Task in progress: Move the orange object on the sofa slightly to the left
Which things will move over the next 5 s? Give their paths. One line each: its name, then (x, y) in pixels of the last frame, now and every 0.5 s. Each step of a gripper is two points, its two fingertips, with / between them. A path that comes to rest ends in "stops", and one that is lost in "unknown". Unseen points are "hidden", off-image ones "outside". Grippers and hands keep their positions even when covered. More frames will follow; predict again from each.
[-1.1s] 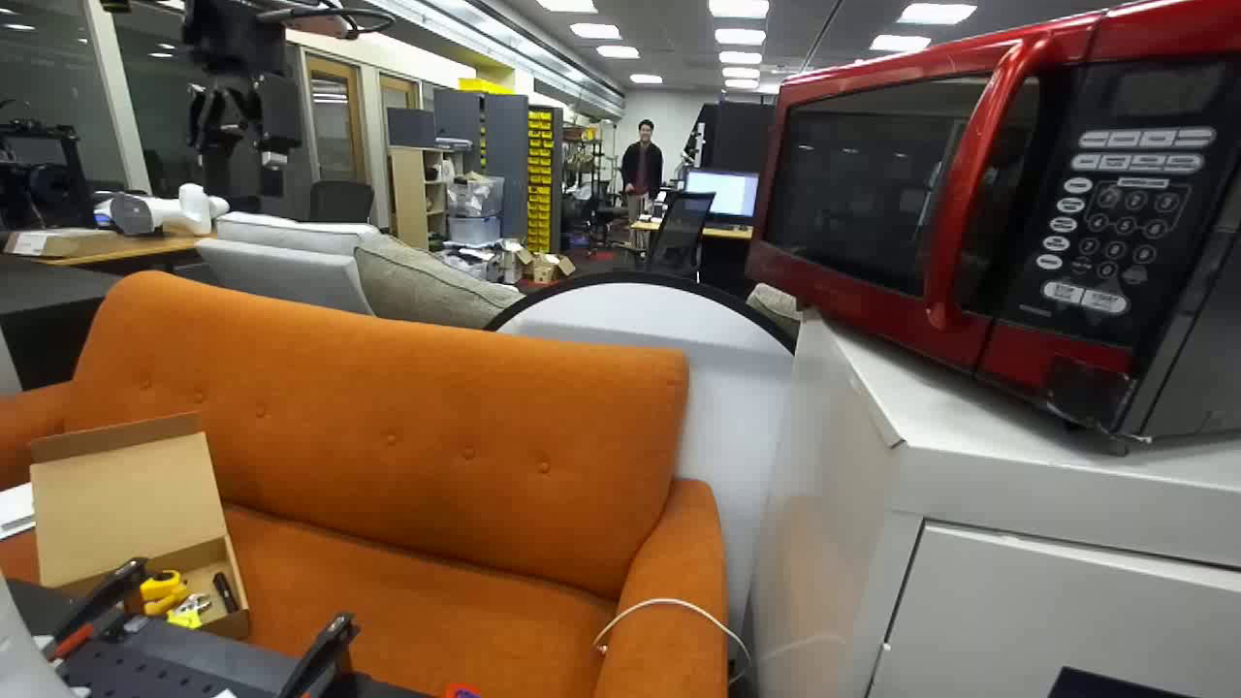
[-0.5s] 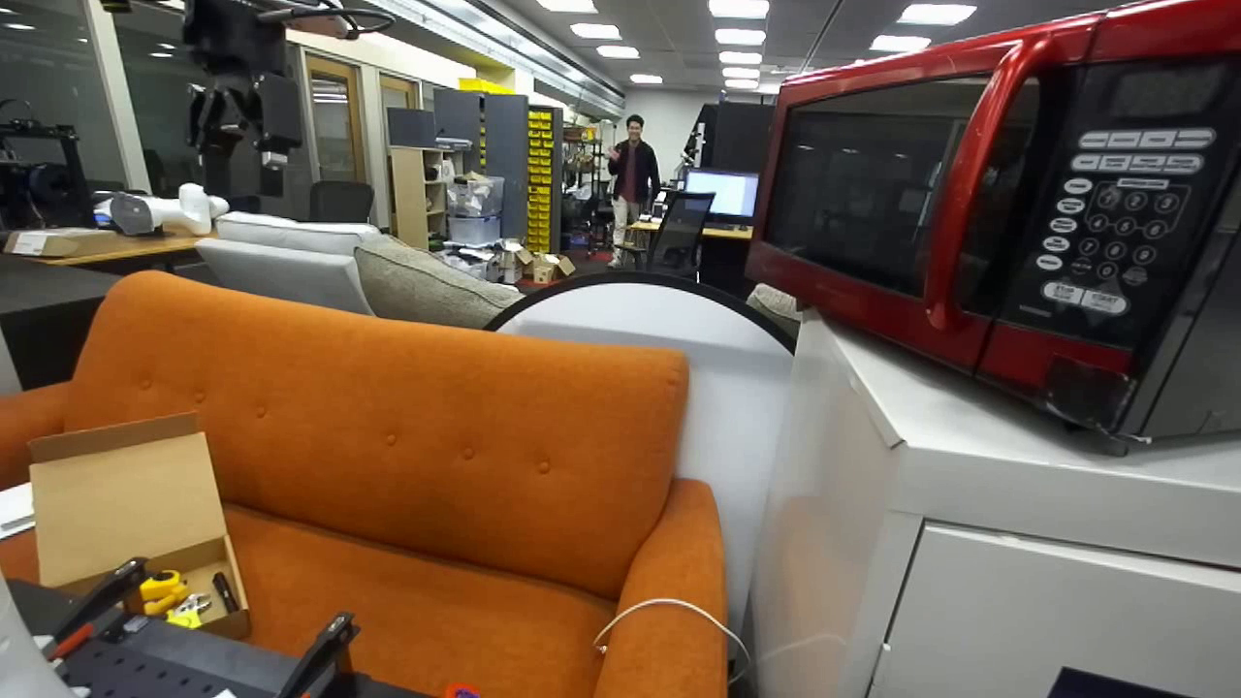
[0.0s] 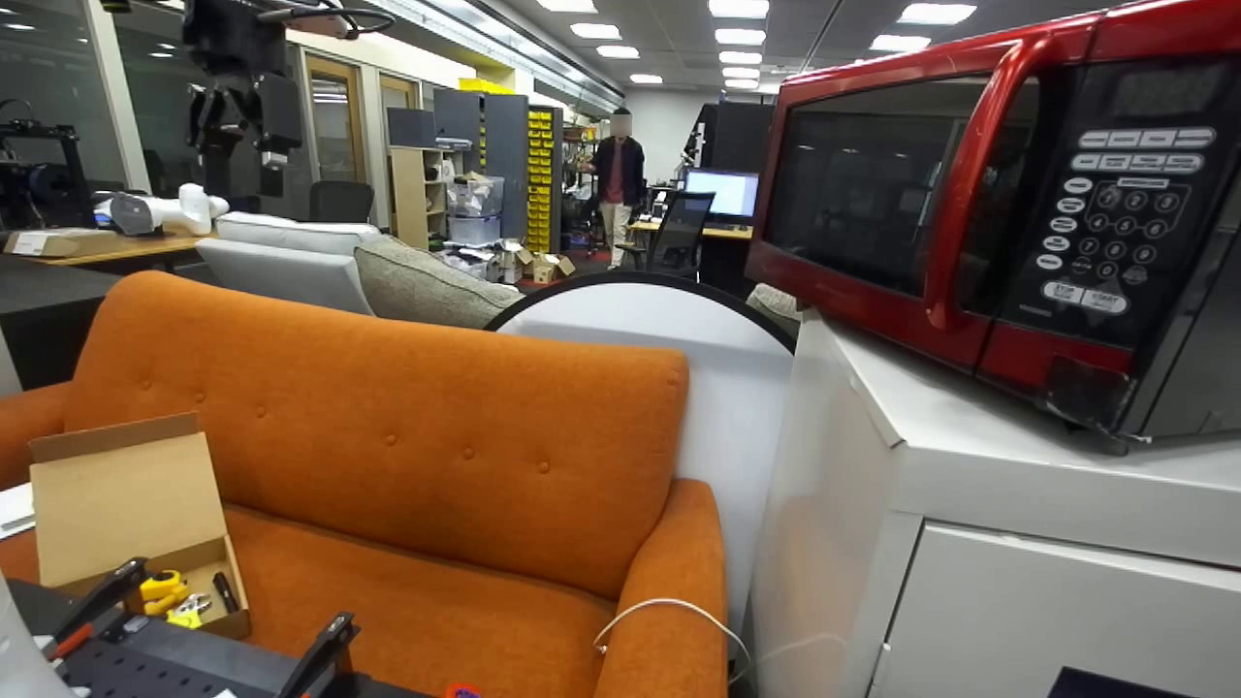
gripper: (267, 196)/(220, 196) (268, 206)/(222, 204) (314, 283)/(274, 276) (332, 319)/(300, 311) (329, 325)/(298, 315) (366, 408)/(353, 383) (377, 460)/(369, 434) (376, 459)/(369, 432) (409, 514)/(415, 482) (433, 579)/(448, 548) (434, 576)/(450, 545)

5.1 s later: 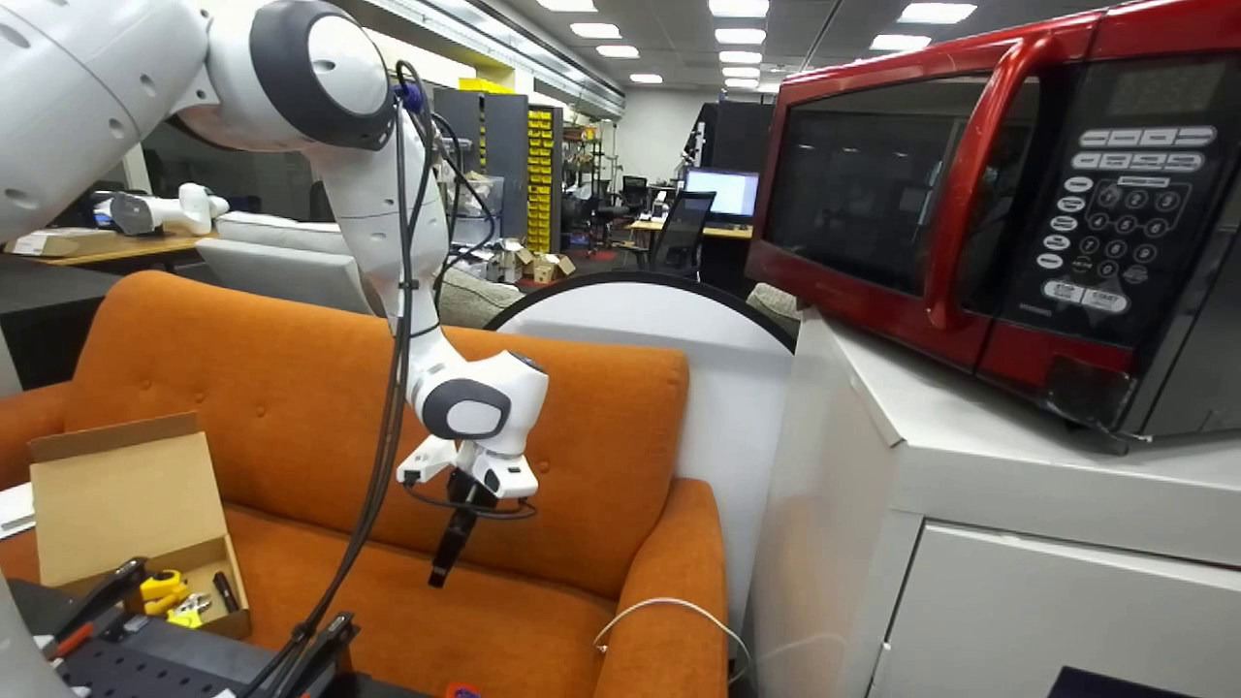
small orange plastic object: (462, 696) (462, 696) (462, 696) (462, 696) (462, 696) (462, 696) (462, 696) (463, 694) (464, 659) (442, 571) (382, 588)
gripper: (433, 582)/(450, 551) (447, 657)/(472, 624) (444, 685)/(473, 657) outside/(465, 674) outside/(462, 684) outside/(470, 684) outside outside (455, 661)/(473, 644) (431, 578)/(440, 561) (377, 589)/(375, 575)

